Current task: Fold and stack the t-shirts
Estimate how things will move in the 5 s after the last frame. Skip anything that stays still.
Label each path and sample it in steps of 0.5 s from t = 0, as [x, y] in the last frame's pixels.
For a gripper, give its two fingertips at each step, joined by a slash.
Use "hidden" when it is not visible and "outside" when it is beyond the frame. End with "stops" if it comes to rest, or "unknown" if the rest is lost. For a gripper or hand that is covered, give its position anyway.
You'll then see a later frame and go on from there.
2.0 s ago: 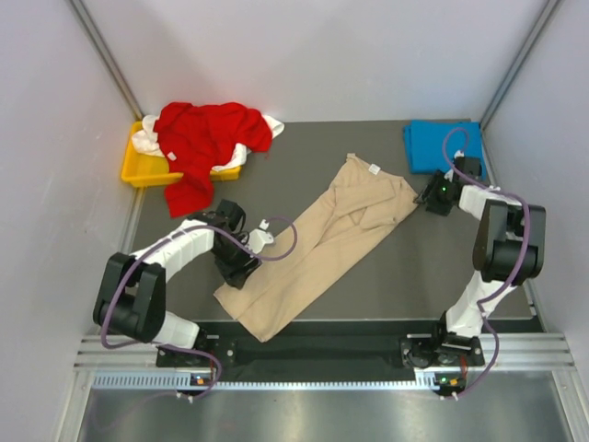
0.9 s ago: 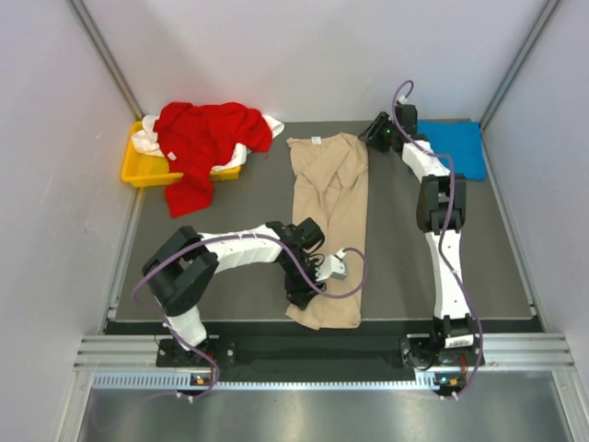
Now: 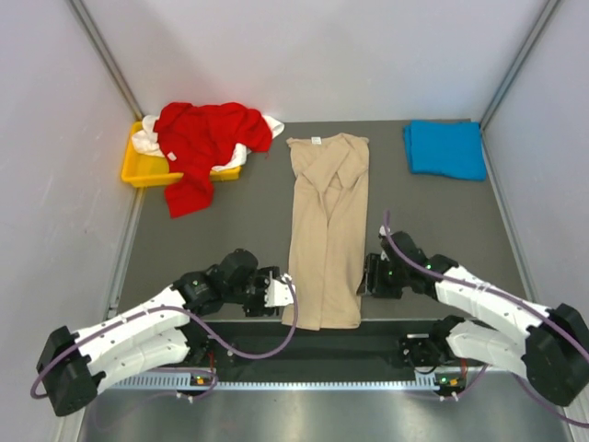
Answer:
beige t-shirt: [329, 230] [329, 231] [329, 231] [329, 221] [329, 200] [329, 195] [329, 194] [329, 194] [329, 194] [329, 199] [329, 211]
robot's left gripper: [274, 285]/[274, 307] [290, 303]/[282, 325] [298, 313]/[288, 331] [299, 289]/[299, 289] [300, 224]/[300, 224] [299, 207]/[299, 207] [293, 186]/[302, 197] [298, 223]/[304, 233] [295, 235]/[301, 248] [293, 245]/[294, 263] [295, 255]/[295, 255]
robot's right gripper: [359, 292]/[373, 294] [359, 312]/[360, 312] [365, 315]/[365, 315] [368, 287]/[368, 287] [362, 220]/[362, 220] [363, 207]/[363, 207] [374, 195]/[383, 198] [358, 230]/[368, 231] [361, 250]/[371, 252] [361, 253]/[368, 254] [363, 258]/[364, 258]

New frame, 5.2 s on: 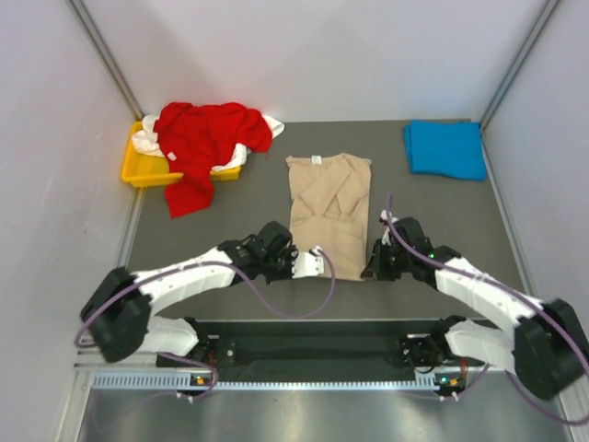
beige t-shirt: [329, 216] [327, 231] [329, 214] [329, 213] [329, 213] [327, 211] [356, 180] [396, 149] [424, 139] [442, 138] [447, 142]
robot's left gripper: [288, 270]/[288, 270] [281, 259]/[281, 259] [290, 181]/[290, 181] [284, 175]/[294, 186] [264, 176]/[281, 189] [248, 191]/[266, 203] [233, 189]/[252, 200] stops
robot's right gripper: [363, 275]/[363, 275] [365, 279]/[365, 279] [368, 199]/[368, 199] [364, 188]/[373, 191] [363, 205]/[386, 213] [353, 207]/[355, 208] [373, 165]/[373, 166] [419, 128]/[420, 128] [450, 123]/[450, 123] [473, 120]/[473, 120] [471, 130]/[494, 129]

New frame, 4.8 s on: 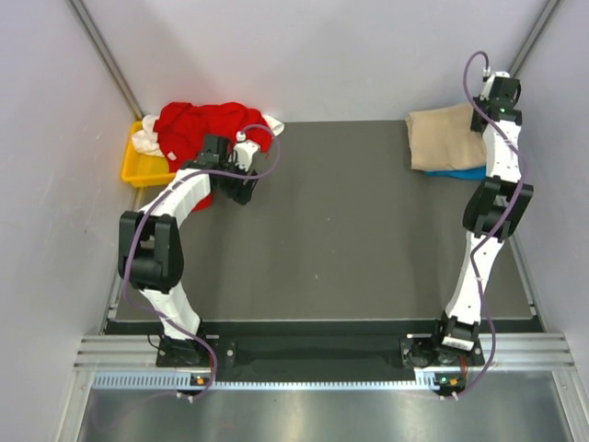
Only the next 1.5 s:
robot's left gripper: [231, 188]/[250, 199] [230, 191]/[249, 202] [213, 214]/[234, 226] [197, 253]/[219, 262]
robot's right gripper: [478, 126]/[479, 126] [476, 132]/[505, 132] [410, 152]/[444, 152] [382, 247]/[412, 248]

